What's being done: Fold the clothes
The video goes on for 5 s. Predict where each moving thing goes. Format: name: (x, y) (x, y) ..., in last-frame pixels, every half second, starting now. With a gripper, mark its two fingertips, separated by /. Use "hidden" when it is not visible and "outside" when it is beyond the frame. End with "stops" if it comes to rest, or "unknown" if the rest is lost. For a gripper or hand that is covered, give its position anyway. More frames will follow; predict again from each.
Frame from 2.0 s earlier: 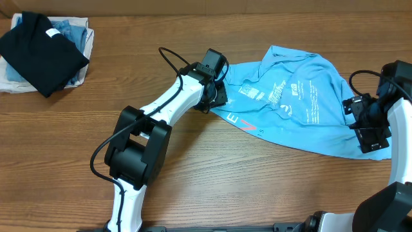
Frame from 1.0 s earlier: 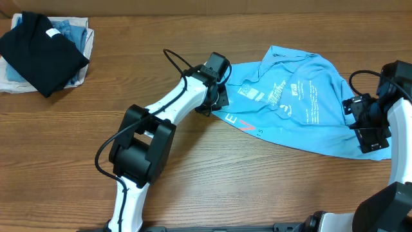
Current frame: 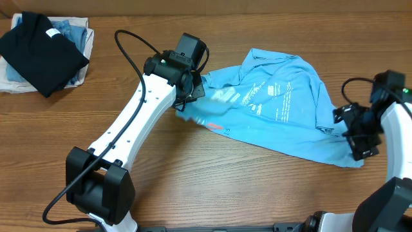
robot's left gripper: (186, 96)/(188, 95) (185, 103)/(188, 102) (181, 115)/(198, 111) (179, 118)/(196, 113) (173, 117)/(200, 110) (172, 115)/(200, 108) (172, 115)/(200, 108) (172, 116)/(200, 110) (168, 126)/(193, 120) (163, 115)/(191, 108) (169, 119)/(195, 117)
robot's right gripper: (334, 125)/(350, 155) (322, 131)/(335, 160) (318, 119)/(334, 146) (314, 116)/(331, 141) (320, 117)/(335, 137) (324, 128)/(329, 135) (342, 118)/(344, 121) (378, 106)/(390, 136) (343, 101)/(356, 131) (333, 103)/(350, 132) (334, 104)/(351, 132)

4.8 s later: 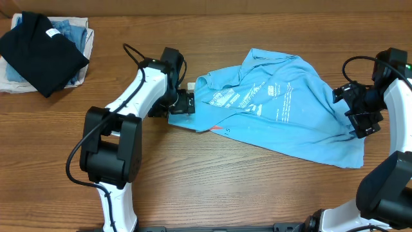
robot's left gripper: (163, 116)/(191, 113) (176, 119)/(191, 118) (180, 116)/(183, 116) (180, 110)/(184, 109) (179, 110)/(185, 109) (180, 110)/(186, 109) (179, 110)/(188, 109) (179, 118)/(188, 117) (181, 118)/(187, 117) (184, 117)/(184, 117) (184, 111)/(184, 111)
robot's right gripper: (334, 104)/(351, 132) (334, 104)/(351, 132) (333, 105)/(351, 134) (312, 129)/(331, 154) (310, 117)/(326, 142) (309, 114)/(323, 138) (308, 118)/(322, 141) (308, 119)/(321, 141) (311, 127)/(320, 140) (316, 136)/(316, 136) (322, 129)/(322, 129)

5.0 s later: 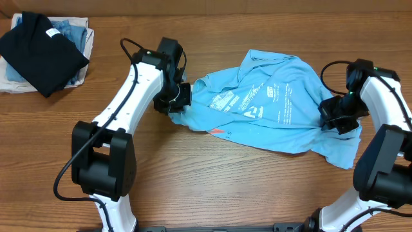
light blue printed t-shirt: (277, 108) (267, 104) (267, 113) (242, 134) (217, 154) (192, 174) stops
robot's left gripper: (184, 111)/(184, 111) (174, 98)/(175, 98) (153, 102)/(153, 102) (115, 123)/(115, 123) (101, 124)/(101, 124) (120, 107)/(121, 107) (138, 86)/(138, 86) stops
robot's right gripper: (322, 129)/(322, 129) (336, 121)/(336, 121) (347, 127)/(348, 128) (377, 119)/(378, 121) (380, 112)/(384, 117) (341, 108)/(351, 119) (291, 116)/(310, 127) (245, 152)/(271, 157) (231, 194)/(252, 197) (226, 205)/(247, 206) (223, 204)/(242, 204)

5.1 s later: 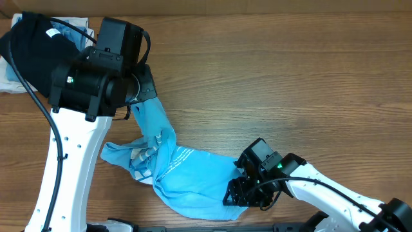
light blue printed t-shirt: (193, 172) (193, 172) (193, 172) (193, 172) (193, 172) (193, 172) (193, 172) (193, 171) (193, 169) (193, 165) (194, 164)
robot's left gripper: (138, 88)/(138, 88) (138, 88)/(139, 88) (137, 89)/(140, 88) (137, 89)/(140, 89) (137, 89)/(140, 89) (137, 89)/(140, 89) (137, 89)/(140, 89) (137, 91)/(139, 90) (128, 99)/(151, 94) (141, 116)/(173, 110) (144, 122)/(173, 118)
robot's right gripper: (225, 205)/(242, 205) (232, 211)/(237, 211) (239, 206)/(247, 206) (226, 201)/(239, 199) (222, 211)/(233, 207) (220, 213)/(232, 207) (222, 206)/(236, 201) (226, 211)/(228, 211) (231, 204)/(231, 204) (241, 154)/(241, 154) (251, 149)/(251, 149)

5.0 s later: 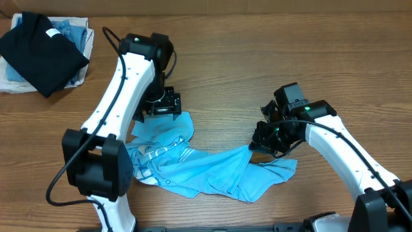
light blue printed t-shirt: (194, 164) (194, 164) (194, 164) (194, 163) (194, 162) (202, 147) (211, 132) (212, 111) (210, 86) (208, 61) (218, 74)
robot's left gripper: (144, 122)/(173, 118) (134, 131)/(159, 120) (144, 148)/(166, 137) (152, 143)/(154, 141) (147, 124)/(148, 124) (128, 72)/(128, 72) (96, 82)/(96, 82) (109, 39)/(109, 39) outside (75, 44)/(76, 43) (117, 92)/(117, 92)
robot's right gripper: (251, 149)/(251, 149) (250, 147)/(250, 147) (250, 146)/(250, 146) (250, 146)/(250, 146) (251, 140)/(251, 140) (290, 81)/(290, 81) (327, 72)/(327, 72) (321, 23)/(321, 23) outside (350, 33)/(350, 33) (338, 66)/(338, 67)

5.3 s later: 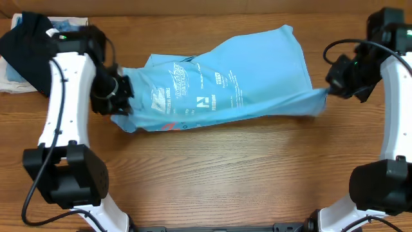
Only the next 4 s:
light blue printed t-shirt: (227, 87) (227, 92) (227, 95) stops
robot's left gripper: (131, 114)/(134, 113) (156, 148)/(168, 147) (143, 148)/(174, 144) (144, 160)/(171, 156) (150, 155)/(169, 152) (159, 152)/(160, 152) (156, 166)/(157, 166) (161, 165)/(161, 165) (161, 164)/(161, 164)
robot's right gripper: (327, 94)/(328, 94) (326, 106)/(339, 113) (320, 103)/(348, 119) (305, 119)/(323, 130) (303, 135)/(316, 148) (310, 144)/(310, 144) (335, 148)/(335, 148) (322, 137)/(331, 148) (308, 139)/(319, 151)

